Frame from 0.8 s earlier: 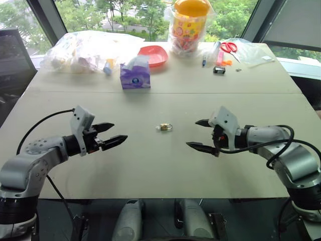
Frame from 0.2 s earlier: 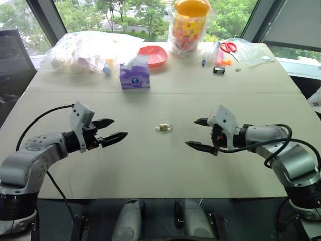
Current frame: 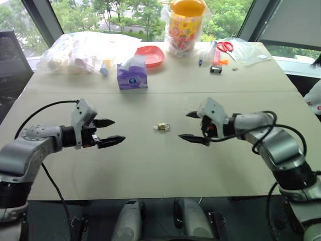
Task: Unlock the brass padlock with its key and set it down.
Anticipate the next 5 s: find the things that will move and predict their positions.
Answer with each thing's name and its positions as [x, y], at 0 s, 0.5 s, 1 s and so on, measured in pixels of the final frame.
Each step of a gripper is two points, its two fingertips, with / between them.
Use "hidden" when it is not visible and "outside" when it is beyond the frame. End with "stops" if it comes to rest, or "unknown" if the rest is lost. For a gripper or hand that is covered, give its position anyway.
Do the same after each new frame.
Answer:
brass padlock: [163, 127] [161, 127] [161, 127] [162, 128] [163, 128] [160, 122] [159, 105] [158, 101] [157, 101] [157, 103] [156, 105]
small silver key: [155, 128] [154, 128] [154, 128] [155, 129] [156, 129] [153, 122] [150, 105] [149, 101] [149, 102] [148, 102] [148, 104]
left gripper: [115, 122]/[126, 138] [119, 127]/[128, 143] [117, 126]/[128, 143] [120, 124]/[132, 139] [121, 122]/[132, 138] [127, 118]/[137, 132] [137, 102]/[142, 108] [142, 98]/[145, 102] [147, 98]/[149, 100] [149, 103]/[151, 105] [149, 108]/[151, 111]
right gripper: [186, 115]/[178, 136] [166, 117]/[163, 135] [157, 123]/[156, 132] [158, 118]/[157, 132] [161, 119]/[160, 135] [159, 117]/[159, 126] [157, 100]/[156, 109] [156, 96]/[155, 106] [155, 96]/[155, 106] [155, 98]/[154, 107] [154, 100]/[154, 109]

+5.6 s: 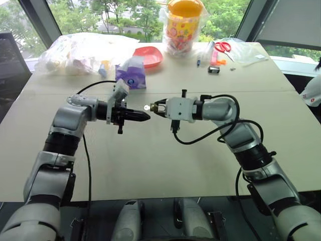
brass padlock: [156, 107] [156, 106] [156, 105] [154, 103] [151, 103] [156, 106] [158, 109] [157, 109] [159, 110] [165, 118] [172, 126]
small silver key: [147, 107] [148, 106] [148, 105] [146, 103] [143, 103] [147, 106] [149, 108] [148, 107] [150, 109] [157, 117] [165, 126]
left gripper: [148, 115]/[150, 117] [150, 110]/[151, 114] [151, 106]/[152, 110] [151, 103]/[152, 106] [149, 103]/[151, 106] [154, 106]/[155, 110] [156, 109]/[157, 113] [155, 108]/[157, 112] [156, 109]/[158, 112] [160, 116]/[164, 120] [163, 122]/[170, 128]
right gripper: [154, 102]/[153, 112] [154, 101]/[154, 110] [154, 99]/[154, 109] [163, 96]/[161, 111] [173, 97]/[168, 108] [163, 102]/[162, 105] [162, 107]/[161, 109] [168, 110]/[168, 112] [192, 115]/[191, 118] [189, 122]/[188, 124] [186, 128]/[185, 131]

